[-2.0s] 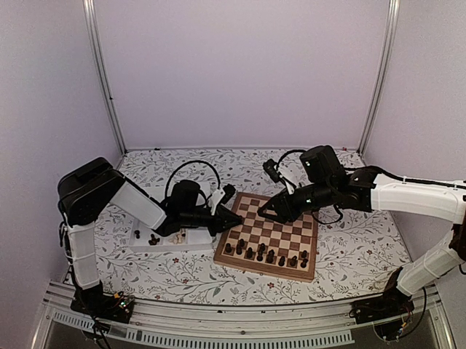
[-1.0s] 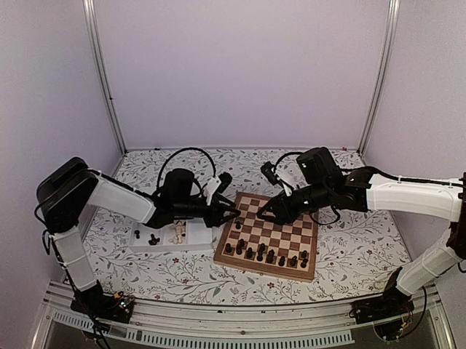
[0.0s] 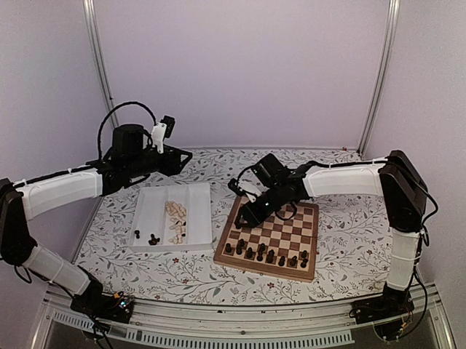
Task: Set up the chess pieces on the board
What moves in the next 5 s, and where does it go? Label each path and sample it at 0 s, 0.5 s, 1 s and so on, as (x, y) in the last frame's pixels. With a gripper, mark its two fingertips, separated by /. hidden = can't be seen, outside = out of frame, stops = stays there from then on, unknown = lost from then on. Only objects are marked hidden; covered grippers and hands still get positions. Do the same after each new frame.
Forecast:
dark chess pawn: (238, 225) (238, 225) (238, 225) (254, 223) (287, 242) (291, 247) (292, 251) stops
robot's left gripper: (179, 151)/(192, 156) (180, 144)/(192, 148) (181, 145)/(192, 150) (181, 146)/(193, 150) (181, 146)/(192, 150) (180, 147)/(192, 152) (180, 147)/(192, 152) (180, 147)/(192, 152) (163, 156)/(177, 157) (144, 219)/(157, 219) (149, 236)/(158, 235)
robot's right gripper: (237, 224)/(245, 218) (235, 223)/(240, 219) (237, 223)/(239, 221) (253, 220)/(255, 218) (285, 239)/(287, 238) (290, 244)/(292, 243) (290, 249)/(292, 248) (290, 252)/(295, 249) (281, 233)/(289, 228) (274, 227)/(281, 221) (274, 231)/(281, 226)

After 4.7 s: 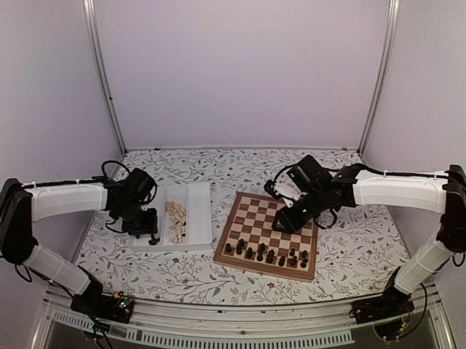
dark chess pawn: (153, 241) (153, 241) (153, 241) hidden (194, 187) (215, 188) (225, 198) (227, 204) (226, 197) (228, 194) (229, 194)
dark chess pawn: (154, 238) hidden hidden hidden (195, 194) (215, 197) (223, 207) (226, 214) (228, 217) (231, 216) (229, 206)
robot's left gripper: (145, 232)/(157, 231) (150, 240)/(159, 239) (152, 241)/(157, 241) (151, 213)/(155, 213) (193, 194)/(196, 193) (218, 197)/(219, 196) (223, 207)/(223, 207) (226, 213)/(226, 214) (228, 216)/(228, 217) (230, 215)/(231, 218) (228, 202)/(230, 207)
robot's right gripper: (274, 228)/(281, 222) (273, 231)/(280, 225) (273, 231)/(280, 225) (271, 229)/(279, 223) (247, 205)/(253, 197) (235, 202)/(238, 189) (231, 206)/(231, 196) (228, 207)/(227, 204) (231, 196)/(231, 195) (234, 190)/(235, 189) (235, 191)/(236, 190)

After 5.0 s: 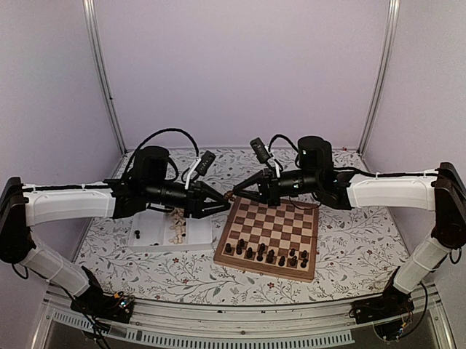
dark chess pawn: (229, 194) (230, 194) (234, 188) (259, 199) (274, 223) (279, 240) (283, 249) stops
dark chess pawn: (229, 205) (231, 200) (230, 202) (218, 186) (206, 172) (198, 172) stops
robot's left gripper: (228, 202)/(230, 207) (229, 199)/(231, 203) (229, 203)/(230, 205) (218, 170)/(220, 172) (194, 175)/(197, 176) stops
robot's right gripper: (235, 191)/(236, 190) (235, 192)/(236, 191) (237, 188)/(238, 187) (263, 198)/(264, 197) (276, 227)/(278, 226) (278, 240)/(280, 239) (284, 249)/(285, 247) stops

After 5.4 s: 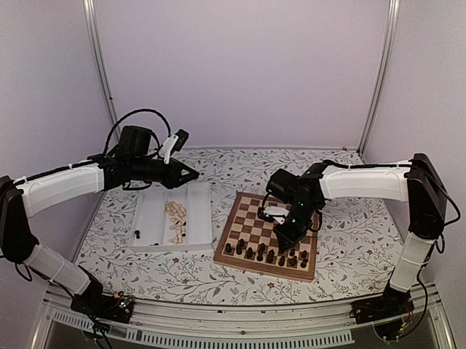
dark chess pawn: (198, 174) (198, 174) (206, 173) (227, 172) (240, 174) (244, 177) (246, 177) (247, 177) (262, 193) (272, 219) (273, 238)
robot's left gripper: (194, 174)/(197, 175) (194, 174)/(197, 175) (202, 173)/(204, 174) (224, 170)/(224, 171) (238, 175)/(237, 176) (242, 178)/(242, 179) (244, 179)/(244, 179) (245, 178)/(246, 179) (198, 126)/(216, 135) (172, 144)/(191, 152) (176, 146)/(194, 155)
robot's right gripper: (282, 250)/(284, 248) (283, 251)/(286, 249) (276, 214)/(283, 208) (272, 177)/(277, 171) (259, 169)/(257, 166) (252, 177)/(250, 174) (248, 180)/(247, 178) (247, 180)/(246, 179) (259, 173)/(260, 172) (275, 215)/(277, 214) (275, 241)/(276, 239)

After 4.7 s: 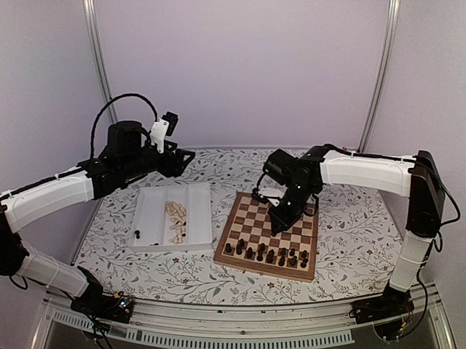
dark chess pawn: (274, 233) (273, 242) (272, 248) stops
robot's left gripper: (176, 146)/(194, 155) (176, 146)/(194, 155) (176, 146)/(194, 155) (176, 146)/(193, 155) (176, 146)/(193, 155) (166, 148)/(185, 154) (140, 214)/(159, 213) (134, 230)/(155, 228) (132, 231)/(152, 226) (136, 234)/(155, 229) (140, 228)/(154, 225)
robot's right gripper: (274, 232)/(276, 230) (272, 243)/(274, 241) (273, 247)/(274, 245) (273, 248)/(274, 247) (271, 249)/(276, 245) (269, 233)/(275, 227) (273, 212)/(280, 207) (270, 219)/(275, 214) (268, 219)/(273, 214) (268, 222)/(273, 217) (267, 223)/(272, 219)

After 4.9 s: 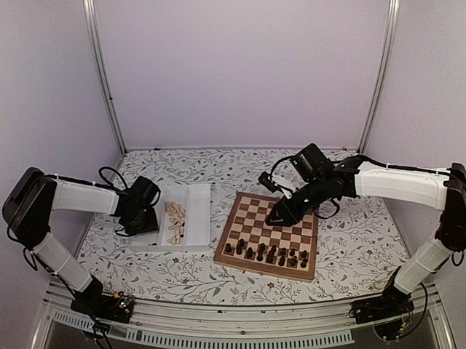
dark chess pawn: hidden hidden hidden hidden (169, 205) (199, 185) (214, 182) (222, 181) (227, 182) (250, 187) (274, 214)
robot's left gripper: (139, 229)/(154, 226) (145, 221)/(156, 219) (148, 221)/(156, 220) (152, 218)/(156, 217) (160, 192)/(164, 190) (204, 181)/(207, 179) (219, 176)/(222, 173) (223, 176)/(226, 174) (224, 178)/(230, 173) (200, 165)/(212, 162) (188, 147)/(202, 148)
robot's right gripper: (267, 223)/(272, 219) (266, 225)/(270, 221) (265, 226)/(269, 223) (263, 229)/(268, 225) (259, 218)/(264, 214) (230, 187)/(237, 181) (219, 185)/(228, 179) (219, 186)/(226, 182) (225, 183)/(228, 182) (249, 187)/(251, 185) (276, 219)/(278, 217)

